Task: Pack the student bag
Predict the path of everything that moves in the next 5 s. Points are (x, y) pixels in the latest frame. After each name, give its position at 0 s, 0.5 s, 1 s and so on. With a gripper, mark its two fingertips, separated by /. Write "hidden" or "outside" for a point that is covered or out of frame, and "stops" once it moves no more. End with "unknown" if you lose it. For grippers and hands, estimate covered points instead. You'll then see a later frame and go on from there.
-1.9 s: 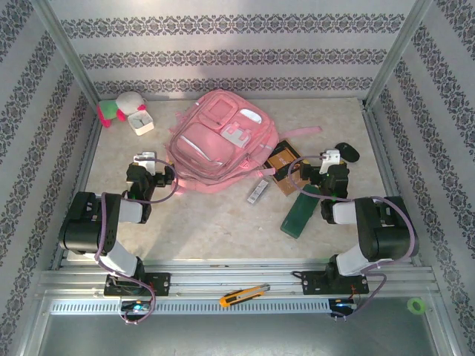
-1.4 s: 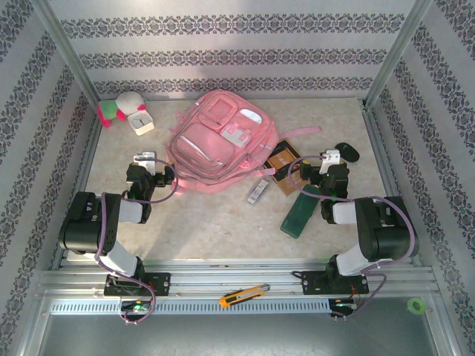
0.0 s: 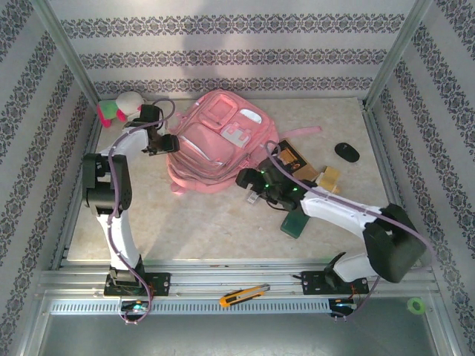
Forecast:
pink backpack: (220, 142) (216, 148) (192, 169) (193, 172) (193, 172) (193, 172) (193, 171) (194, 173) (193, 176) (188, 177) (186, 178)
robot's left gripper: (161, 150)/(175, 148) (166, 161)/(166, 161) (157, 199)/(157, 199) (147, 185)/(160, 181) (185, 177)/(192, 192) (201, 181)/(204, 199) (204, 184)/(206, 202) (205, 185)/(205, 185) (194, 174)/(195, 174) (188, 169)/(188, 169) (187, 167)/(187, 168)
robot's right gripper: (242, 178)/(262, 189) (230, 168)/(248, 180) (219, 169)/(237, 180) (222, 162)/(241, 170) (252, 180)/(271, 184) (261, 181)/(280, 185) (261, 181)/(280, 186) (261, 185)/(281, 186) (244, 192)/(257, 181) (239, 187)/(249, 177) (240, 176)/(240, 175)

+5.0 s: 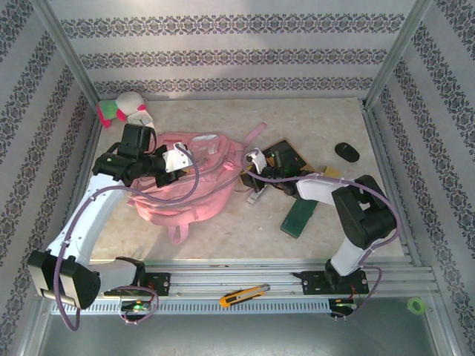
pink backpack: (186, 178) (186, 176) (187, 174) (189, 171) (190, 172) (191, 172) (191, 173) (191, 170) (192, 165) stops
robot's left gripper: (188, 168)/(188, 168) (184, 160)/(184, 161) (187, 159)/(187, 159) (198, 165)/(198, 165) (197, 176)/(211, 192) (205, 183)/(205, 183) (203, 182)/(203, 182) (203, 175)/(203, 175) (209, 163)/(209, 164) (198, 161)/(205, 162) (194, 167)/(212, 180)
robot's right gripper: (240, 176)/(240, 175) (238, 177)/(239, 177) (229, 187)/(229, 186) (225, 196)/(225, 196) (232, 203)/(233, 203) (231, 200)/(232, 200) (228, 201)/(230, 201) (224, 205)/(224, 205) (210, 206)/(210, 206) (228, 194)/(228, 194) (235, 188)/(235, 188)

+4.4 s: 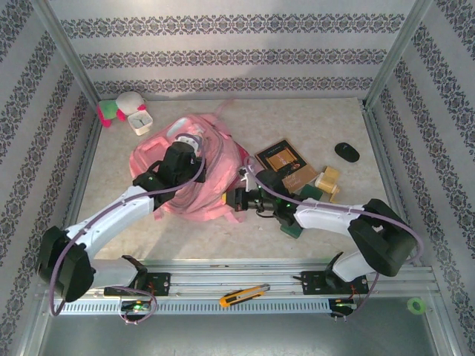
pink backpack: (189, 167) (189, 167) (188, 166) (188, 166) (192, 165) (196, 163) (200, 163) (203, 164) (201, 161) stops
robot's left gripper: (202, 161)/(202, 161) (195, 166)/(213, 176) (192, 177)/(209, 192) (201, 172)/(201, 172) (199, 155)/(199, 155) (204, 153)/(204, 153) (202, 156)/(202, 156) (192, 146)/(198, 151) (165, 173)/(178, 178) (183, 182)/(195, 187) (183, 179)/(183, 179)
robot's right gripper: (224, 197)/(224, 197) (236, 188)/(236, 188) (235, 189)/(235, 189) (235, 187)/(235, 187) (216, 193)/(216, 193) (210, 195)/(220, 193) (227, 171)/(241, 177) (215, 166)/(216, 166) (200, 143)/(201, 143) stops

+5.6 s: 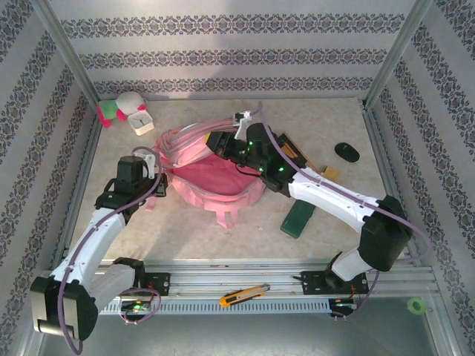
pink backpack: (212, 165) (215, 177) (201, 165) (200, 165) (200, 164) (193, 162) (186, 163) stops
brown and black book: (288, 164) (290, 172) (289, 171) stops
small white flat box: hidden hidden (255, 195) (254, 195) (254, 195) (254, 195) (254, 195) (254, 195) (254, 195) (253, 196) (231, 186)
robot's left gripper: (165, 178)/(165, 178) (156, 175)/(165, 175) (150, 157)/(171, 171) (157, 147)/(173, 159) (160, 151)/(160, 152) (155, 153)/(173, 172) (173, 155)/(185, 172) (169, 167)/(170, 169) (153, 166)/(165, 188) (166, 168)/(186, 179) (168, 165)/(186, 171)
robot's right gripper: (205, 138)/(205, 139) (209, 139)/(209, 139) (189, 133)/(189, 134) (181, 135)/(181, 135) (204, 143)/(210, 151) (206, 148)/(206, 148) (193, 151)/(193, 151) (227, 154)/(233, 161) (255, 178)/(267, 184) (254, 196)/(266, 201) (228, 180)/(239, 185)

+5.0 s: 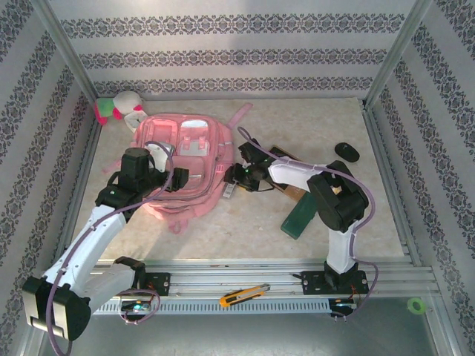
yellow pencil sharpener: (328, 182) (328, 182) (329, 182) (330, 183) (332, 184) (333, 185) (335, 189) stops
robot's left gripper: (168, 164)/(186, 171) (204, 175)/(218, 175) (237, 184)/(246, 181) (254, 179)/(263, 176) (262, 174)/(272, 170) (260, 171)/(271, 168) (254, 181)/(265, 179) (254, 183)/(265, 180) (256, 185)/(265, 182) (261, 179)/(270, 175) (269, 171)/(277, 166)
robot's right gripper: (228, 181)/(239, 186) (254, 164)/(266, 167) (293, 154)/(306, 157) (291, 162)/(303, 165) (289, 169)/(300, 174) (304, 159)/(317, 165) (301, 166)/(313, 171) (292, 173)/(304, 178) (292, 182)/(301, 186) (289, 182)/(295, 186) (288, 183)/(293, 186)

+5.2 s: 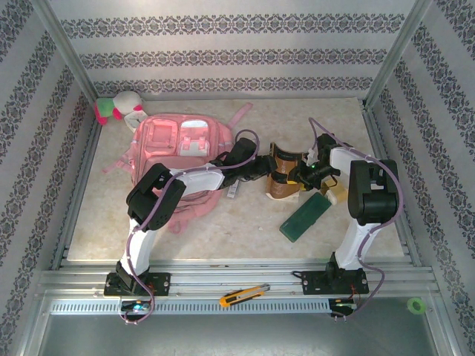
brown and black book: (284, 173) (286, 172) (282, 174) (277, 176) (277, 176) (277, 175) (278, 170) (279, 165) (278, 149) (277, 133) (278, 126)
robot's left gripper: (268, 170)/(276, 167) (272, 168)/(279, 164) (265, 171)/(273, 169) (255, 182)/(266, 181) (250, 185)/(261, 185) (257, 187)/(267, 186) (264, 178)/(273, 175) (272, 176)/(274, 175) (260, 159)/(262, 160) (253, 152)/(254, 153) (257, 147)/(258, 149)
robot's right gripper: (287, 183)/(293, 186) (287, 182)/(292, 186) (287, 182)/(292, 186) (287, 181)/(297, 187) (288, 184)/(297, 188) (293, 189)/(296, 190) (296, 189)/(298, 190) (293, 187)/(298, 190) (300, 148)/(313, 152) (290, 147)/(301, 147) (279, 146)/(283, 144)

